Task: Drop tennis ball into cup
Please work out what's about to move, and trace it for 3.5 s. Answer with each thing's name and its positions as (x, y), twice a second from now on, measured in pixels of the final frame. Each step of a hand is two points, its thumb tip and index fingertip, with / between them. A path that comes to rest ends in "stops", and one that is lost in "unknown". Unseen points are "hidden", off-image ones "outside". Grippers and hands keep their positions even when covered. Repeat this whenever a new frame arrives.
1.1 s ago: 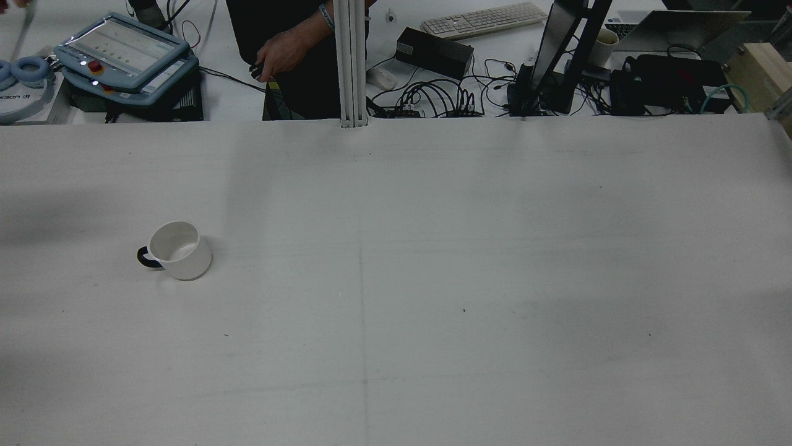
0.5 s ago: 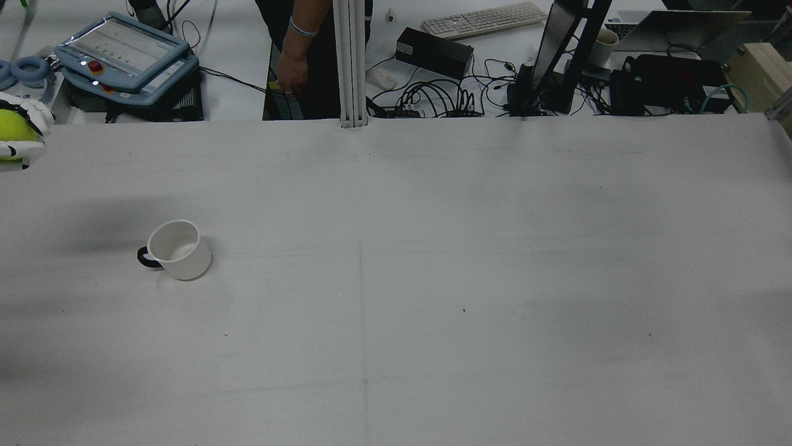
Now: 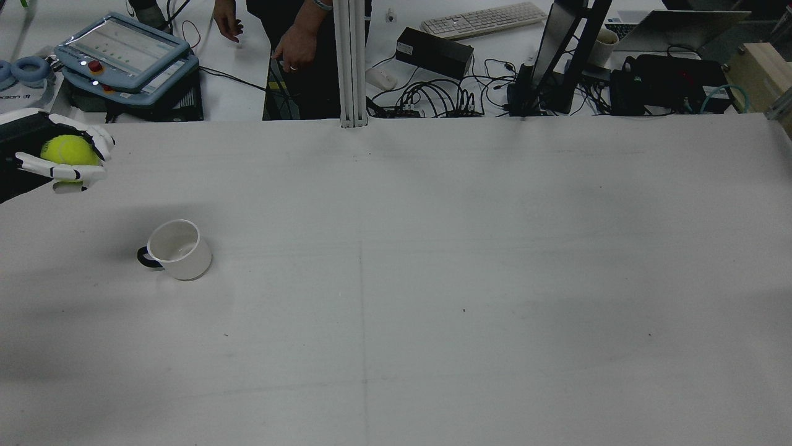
yellow tennis ball: (69, 157) (98, 178) (106, 186) (115, 194) (146, 221) (177, 247) stops
black and white robot hand: (105, 172)/(108, 157) (130, 194)/(133, 181) (137, 206)/(149, 184) (143, 219)/(165, 187) (144, 219)/(170, 167) (144, 219)/(173, 147) outside outside
human hand on the left: (241, 27)/(236, 42) (246, 41)/(246, 54) (247, 46)/(248, 58) (249, 52)/(250, 63) stops
human hand on the right: (273, 57)/(286, 72) (320, 80)/(335, 87) (314, 79)/(329, 87) (307, 78)/(323, 88) (306, 76)/(323, 87) (306, 75)/(323, 87) (313, 81)/(326, 90) (317, 84)/(328, 92)

